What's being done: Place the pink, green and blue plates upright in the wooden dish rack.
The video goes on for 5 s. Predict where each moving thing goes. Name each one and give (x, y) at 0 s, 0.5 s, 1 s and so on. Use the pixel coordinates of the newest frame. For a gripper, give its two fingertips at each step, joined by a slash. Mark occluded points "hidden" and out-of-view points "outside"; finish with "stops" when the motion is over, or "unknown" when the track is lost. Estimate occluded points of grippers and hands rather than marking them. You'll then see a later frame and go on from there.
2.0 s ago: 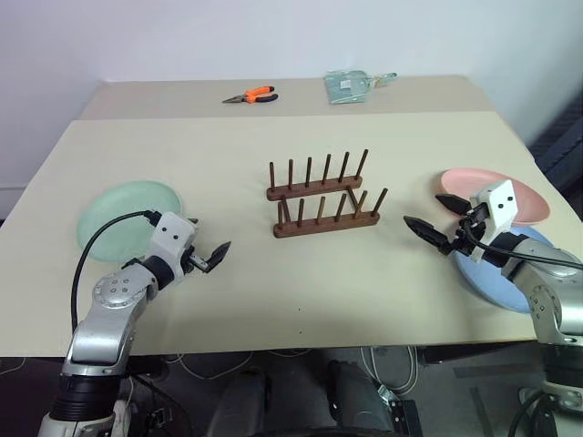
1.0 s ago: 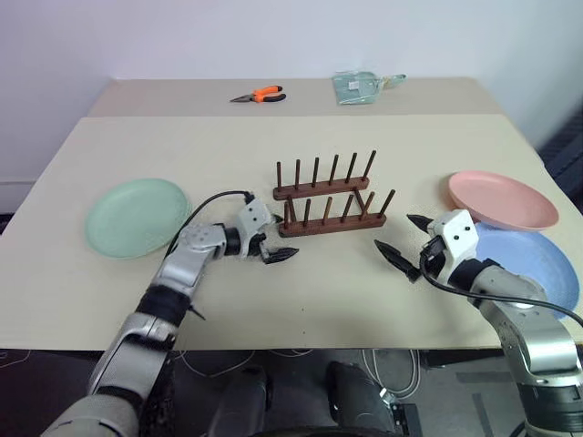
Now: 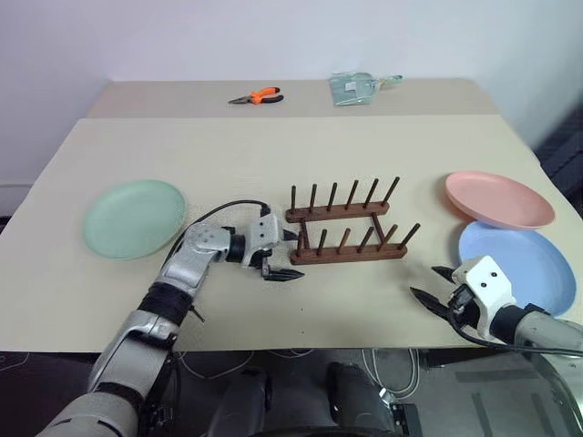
wooden dish rack: (348, 226) (355, 225) (347, 191) (351, 191) (351, 191) (353, 191) (350, 191) (345, 190) (353, 191) (351, 191) (347, 190)
pink plate: (500, 200) (507, 204) (500, 201) (503, 200) (473, 151) (436, 89) (406, 158) (400, 162) (410, 164) (408, 164) (404, 163)
green plate: (135, 219) (143, 216) (138, 218) (138, 218) (140, 217) (143, 216) (140, 217) (135, 219) (143, 214) (180, 193) (285, 127)
left gripper: (302, 238)/(305, 274) (313, 266)/(318, 278) (310, 228)/(317, 232) (330, 228)/(336, 238) (325, 229)/(332, 239) (315, 231)/(322, 241) (316, 230)/(322, 240) (237, 178)/(270, 197) (111, 218)/(115, 225) (142, 203)/(146, 208) (230, 111)/(234, 112)
right gripper: (409, 287)/(431, 268) (383, 262)/(390, 258) (380, 229)/(387, 226) (499, 202)/(508, 187) (470, 166)/(476, 162) (424, 117)/(432, 117) (402, 153)/(410, 151) (429, 123)/(480, 91) (300, 236)/(320, 188) (306, 231)/(326, 188) (300, 202)/(313, 152)

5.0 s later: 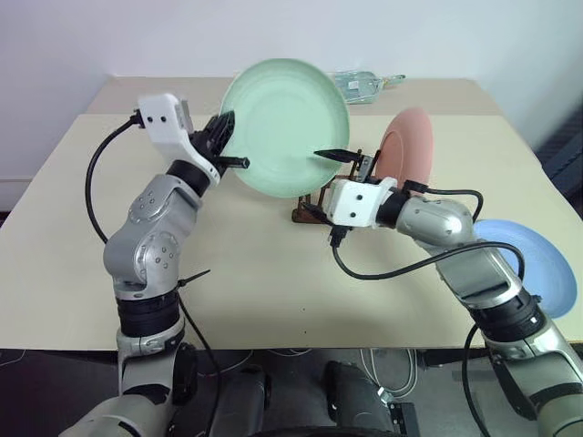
green plate: (285, 127) (315, 105) (344, 83) (356, 108) (357, 135) (358, 161) stops
blue plate: (519, 269) (520, 270) (522, 271) (520, 269) (518, 268) (517, 268) (526, 256) (434, 153) (314, 74) (307, 140) (310, 160)
left gripper: (230, 111)/(234, 112) (220, 140)/(237, 145) (211, 168)/(240, 179) (253, 211)/(277, 231) (279, 230)/(299, 256) (305, 249)/(321, 280) (310, 249)/(325, 281) (296, 236)/(314, 265) (275, 230)/(296, 253) (274, 230)/(294, 255) (250, 228)/(271, 251)
right gripper: (300, 202)/(313, 152) (317, 159)/(328, 131) (334, 117)/(342, 111) (370, 140)/(385, 134) (411, 188)/(439, 174) (452, 236)/(493, 215) (478, 249)/(491, 239) (410, 133)/(418, 129) (312, 35)/(319, 35) (304, 87)/(318, 84) (362, 135)/(393, 125)

